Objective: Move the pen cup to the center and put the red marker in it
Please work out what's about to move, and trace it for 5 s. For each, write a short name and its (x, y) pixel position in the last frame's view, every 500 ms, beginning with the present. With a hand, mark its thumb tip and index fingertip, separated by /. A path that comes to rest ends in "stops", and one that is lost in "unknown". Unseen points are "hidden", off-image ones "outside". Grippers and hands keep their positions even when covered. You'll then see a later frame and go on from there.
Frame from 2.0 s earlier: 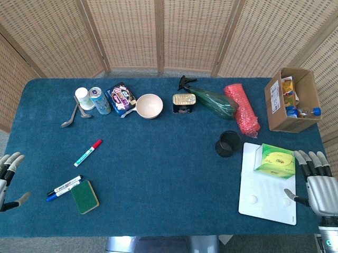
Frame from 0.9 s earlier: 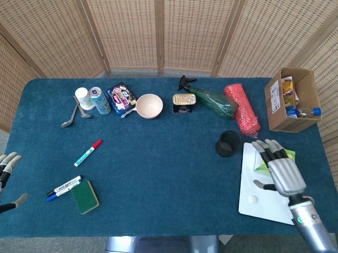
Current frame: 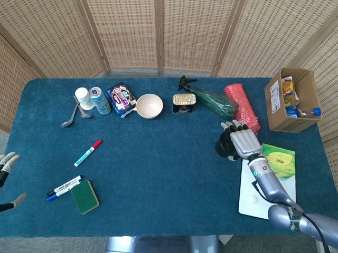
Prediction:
black pen cup: (228, 144) (228, 144) (228, 147) (185, 162) (142, 171) (137, 167) stops
left robot hand: (26, 194)/(20, 156) (26, 193)/(20, 155) (27, 192)/(22, 155) (28, 193)/(22, 155) (23, 193)/(16, 154) (21, 192)/(12, 154) (21, 192)/(13, 154) (21, 193)/(13, 155) (26, 195)/(18, 156) (25, 189)/(21, 151) (26, 174)/(31, 149)
right robot hand: (229, 157)/(221, 124) (224, 157)/(217, 127) (222, 158)/(219, 137) (182, 174)/(174, 153) (141, 185)/(128, 165) (137, 182)/(123, 160) (145, 181)/(125, 150) (168, 163)/(152, 128) (230, 149)/(232, 110) (271, 167)/(282, 131) (279, 172)/(294, 135)

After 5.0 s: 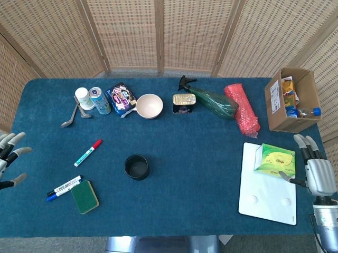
red-capped marker: (88, 153) (88, 153) (88, 153) (88, 153) (88, 153) (88, 153) (88, 153) (87, 152) (83, 149) (80, 148) (80, 148)
left robot hand: (26, 174)/(31, 149) (44, 161)/(64, 141) (73, 159)/(91, 147) (68, 158)/(85, 143) (67, 162)/(79, 145) (71, 164)/(87, 141) (81, 166)/(97, 143) (81, 163)/(97, 140) (73, 157)/(87, 134) (70, 155)/(81, 135) (76, 155)/(82, 139)
right robot hand: (279, 172)/(294, 135) (278, 172)/(294, 135) (277, 172)/(293, 136) (277, 173)/(293, 136) (276, 173)/(291, 137) (275, 174)/(291, 137) (275, 174)/(291, 137) (275, 175)/(292, 137) (274, 176)/(291, 138) stops

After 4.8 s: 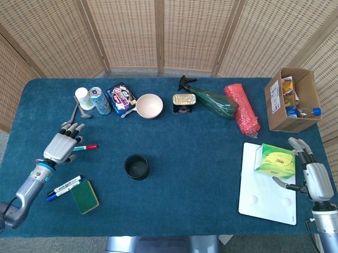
red-capped marker: (80, 148) (80, 148) (80, 149) (81, 150) (83, 149) (90, 146) (107, 153) (128, 165) (137, 165) stops
left robot hand: (74, 156)/(81, 140) (78, 152)/(83, 138) (79, 153)/(84, 141) (81, 153)/(86, 143) (83, 153)/(88, 144) (90, 150)/(92, 142) (107, 156)/(107, 149) (128, 168)/(128, 161) (136, 169)/(139, 157) (126, 166)/(134, 145) (89, 156)/(94, 135)

